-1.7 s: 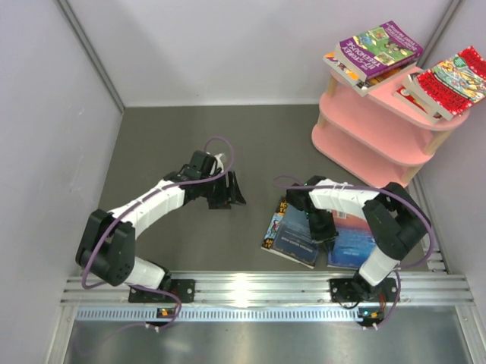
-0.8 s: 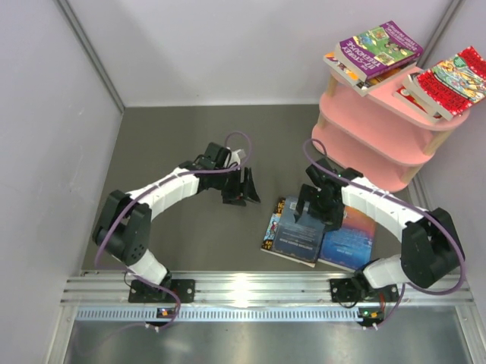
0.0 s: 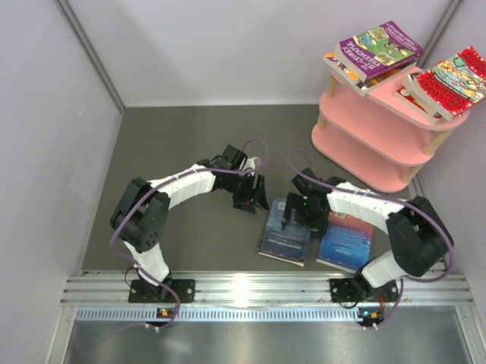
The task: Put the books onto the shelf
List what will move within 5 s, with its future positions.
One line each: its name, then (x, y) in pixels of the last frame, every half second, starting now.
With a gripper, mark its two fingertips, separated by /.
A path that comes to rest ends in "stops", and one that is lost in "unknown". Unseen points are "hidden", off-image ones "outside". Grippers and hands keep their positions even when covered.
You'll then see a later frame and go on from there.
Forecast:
dark blue book: (288, 231) (277, 228) (266, 225) (255, 222) (255, 224) (254, 224) (251, 223) (256, 199) (298, 85) (343, 33) (383, 29)
black and yellow Treehouse book: (286, 231) (275, 230) (264, 228) (254, 227) (254, 227) (254, 227) (249, 226) stops
robot's left gripper: (256, 212)/(269, 210) (255, 213)/(268, 212) (257, 218)/(267, 216) (238, 203)/(249, 199) (239, 206)/(249, 203) (253, 205)/(262, 201) (254, 205)/(263, 201) (229, 178)/(238, 172) (227, 180)/(236, 174) stops
robot's right gripper: (284, 229)/(309, 237) (270, 228)/(289, 235) (263, 228)/(274, 233) (272, 215)/(273, 216) (264, 221)/(288, 227) (259, 225)/(274, 231) (266, 228)/(267, 228) (270, 205)/(271, 205) (292, 98)/(294, 99) (369, 37)/(370, 38) (386, 39)/(387, 41)

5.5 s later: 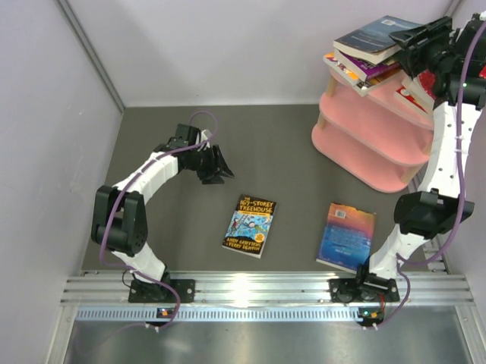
black and yellow Treehouse book: (249, 226) (249, 226) (249, 226) (249, 226) (255, 226) (264, 225) (275, 216) (315, 124) (354, 33) (377, 20) (382, 25)
robot's left gripper: (224, 182)/(233, 176) (224, 182)/(233, 176) (224, 181)/(234, 176) (217, 211)/(229, 204) (231, 226)/(243, 220) (246, 234)/(256, 227) (239, 217)/(248, 210) (235, 212)/(245, 207) (236, 205)/(245, 200) (234, 204)/(243, 199) (233, 201)/(242, 196)
robot's right gripper: (392, 35)/(394, 50) (394, 28)/(398, 50) (400, 11)/(405, 33) (274, 185)/(294, 195) (265, 215)/(283, 226) (254, 217)/(262, 224) (266, 219)/(270, 221) (259, 176)/(262, 177) (364, 9)/(365, 12) (395, 4)/(395, 8) (394, 4)/(393, 25)

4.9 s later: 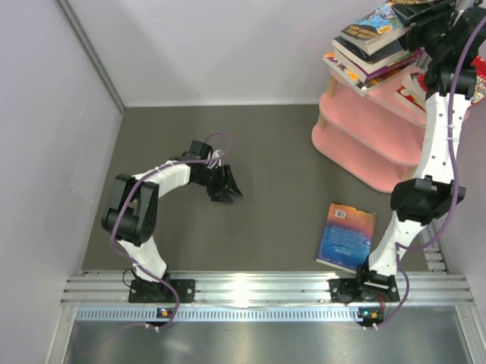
black and yellow Treehouse book: (382, 24) (382, 33) (393, 33) (387, 37) stops
blue and orange book: (346, 237) (346, 237) (346, 237) (346, 237) (346, 237) (346, 237) (346, 237) (346, 237) (324, 235) (294, 232) (279, 221)
robot's left gripper: (233, 201)/(242, 196) (233, 199)/(242, 194) (234, 198)/(243, 193) (235, 195)/(243, 191) (234, 198)/(243, 193) (235, 195)/(244, 190) (253, 194)/(262, 190) (291, 211)/(302, 210) (296, 219)/(307, 218) (276, 218)/(287, 216) (267, 216)/(278, 213)
robot's right gripper: (394, 6)/(393, 20) (402, 12)/(400, 36) (409, 13)/(410, 40) (398, 33)/(399, 53) (411, 26)/(410, 49) (424, 15)/(422, 40) (349, 150)/(364, 169) (361, 224)/(382, 245) (333, 214)/(354, 232) (296, 219)/(315, 229) (288, 223)/(296, 228)

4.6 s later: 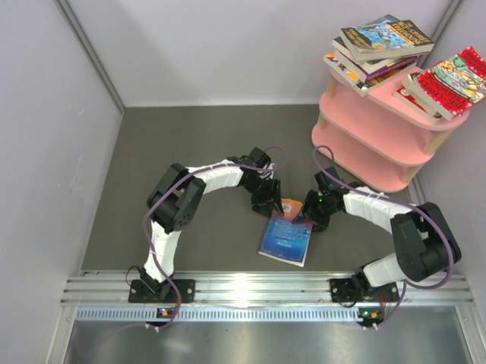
blue and orange book: (289, 231) (276, 218) (267, 209) (264, 210) (261, 210) (261, 210) (265, 209) (273, 204) (305, 112) (431, 69) (456, 75)
robot's left gripper: (273, 217)/(284, 215) (264, 215)/(274, 212) (233, 199)/(242, 194) (235, 202)/(245, 198) (248, 197)/(256, 192) (253, 193)/(260, 188) (255, 196)/(262, 191) (257, 202)/(264, 197) (237, 200)/(245, 195) (236, 203)/(244, 198) (233, 205)/(241, 201)
robot's right gripper: (294, 224)/(304, 230) (286, 219)/(295, 224) (281, 151)/(281, 151) (274, 204)/(299, 207) (262, 215)/(279, 224) (262, 217)/(274, 226) (264, 213)/(274, 222) (276, 208)/(281, 210) (302, 126)/(309, 127) (426, 91)/(437, 93) (449, 78)/(461, 80)

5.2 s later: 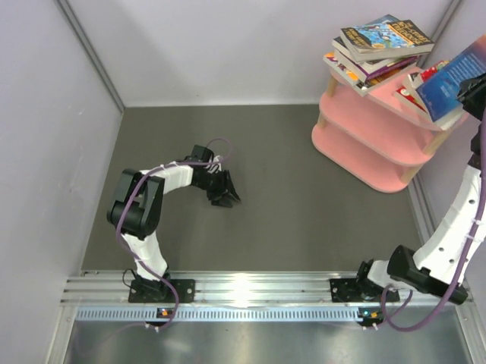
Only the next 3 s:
blue and orange book: (465, 80) (478, 37) (469, 57) (460, 61) (450, 66) stops
robot's left gripper: (232, 205)/(240, 201) (230, 208)/(238, 204) (230, 207)/(238, 203) (231, 206)/(239, 201) (231, 206)/(239, 201) (233, 197)/(241, 193) (230, 186)/(239, 183)
robot's right gripper: (465, 81)/(473, 86) outside outside/(484, 69) outside/(484, 76) outside outside (318, 136)/(337, 144)

